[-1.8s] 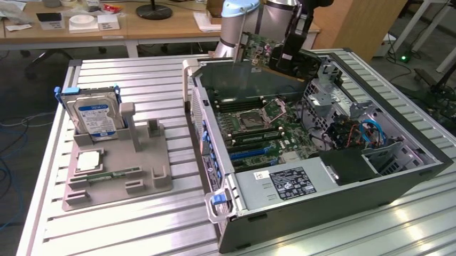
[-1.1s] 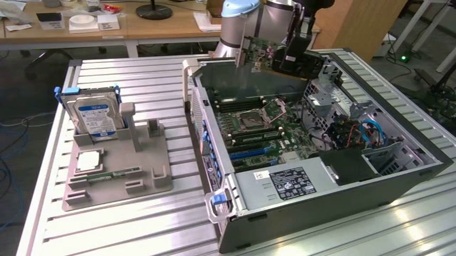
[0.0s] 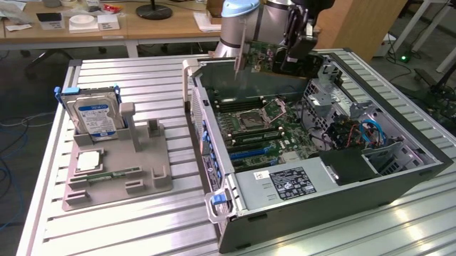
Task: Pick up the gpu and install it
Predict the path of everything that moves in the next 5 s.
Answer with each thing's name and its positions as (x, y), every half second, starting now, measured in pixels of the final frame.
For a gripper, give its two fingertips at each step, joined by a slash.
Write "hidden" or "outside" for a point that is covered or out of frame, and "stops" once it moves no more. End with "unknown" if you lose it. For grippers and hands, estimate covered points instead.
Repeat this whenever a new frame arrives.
graphics card: (279, 60) (278, 61) (278, 61) (278, 62) (278, 63) (278, 63) (278, 64) (278, 64) (277, 66) (276, 70) (275, 71)
gripper: (284, 66)/(285, 71) (283, 66)/(285, 72) (282, 67)/(285, 72) (282, 67)/(285, 73) (282, 67)/(285, 73) (282, 67)/(285, 73) (281, 68)/(285, 74) (281, 69)/(285, 74) (281, 71)/(285, 76) (279, 74)/(283, 79) (278, 76)/(282, 81)

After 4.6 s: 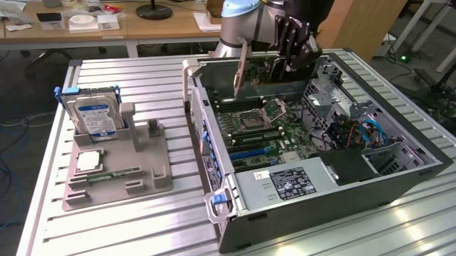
graphics card: (276, 70) (275, 72) (274, 73) (274, 74) (274, 75) (274, 76) (272, 80) (271, 83) (271, 86) (270, 88) (270, 91)
gripper: (279, 74)/(282, 80) (278, 76)/(282, 81) (278, 76)/(281, 82) (277, 77)/(281, 83) (277, 79)/(280, 84) (278, 80)/(281, 86) (277, 82)/(281, 88) (275, 85)/(279, 91) (275, 88)/(279, 94) (276, 90)/(279, 96) (275, 93)/(278, 99)

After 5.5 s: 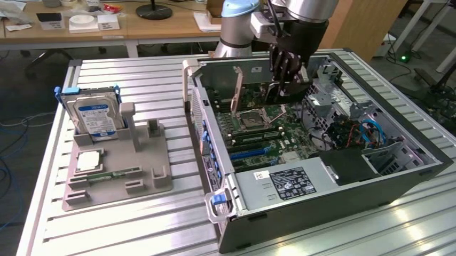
graphics card: (269, 94) (269, 95) (269, 96) (269, 96) (268, 98) (268, 100) (267, 102) (266, 104) (264, 106) (264, 108) (263, 110)
gripper: (274, 96)/(277, 102) (274, 97)/(277, 103) (273, 98)/(276, 103) (273, 99)/(276, 105) (274, 100)/(277, 106) (275, 102)/(278, 108) (273, 104)/(277, 110) (272, 106)/(275, 112) (269, 107)/(273, 114) (269, 110)/(272, 116) (268, 112)/(271, 118)

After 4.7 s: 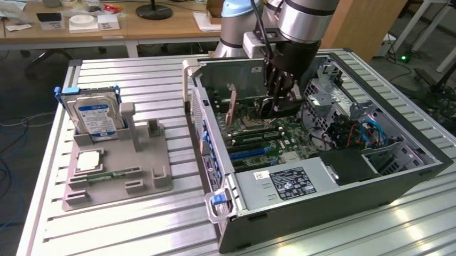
graphics card: (264, 109) (263, 111) (263, 114) (262, 116) (262, 119) (261, 121) (261, 123) (260, 124) (259, 127) (257, 129) (256, 131)
gripper: (268, 111)/(272, 117) (268, 113)/(271, 119) (266, 115)/(270, 121) (266, 116)/(269, 122) (265, 118)/(268, 124) (265, 121)/(268, 127) (265, 123)/(268, 129) (265, 125)/(268, 131) (263, 127)/(266, 134) (262, 130)/(264, 136) (260, 131)/(263, 138)

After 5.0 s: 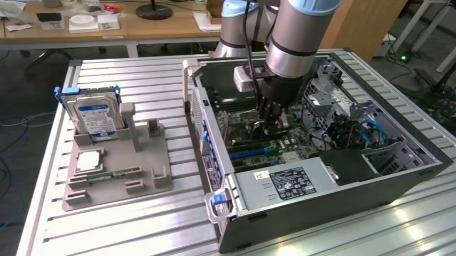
graphics card: (256, 131) (255, 132) (254, 133) (254, 134) (254, 135) (253, 137) (252, 138) stops
gripper: (260, 131)/(263, 138) (260, 133)/(263, 139) (259, 134)/(262, 140) (259, 136)/(262, 142) (259, 137)/(261, 143) (257, 138)/(260, 144) stops

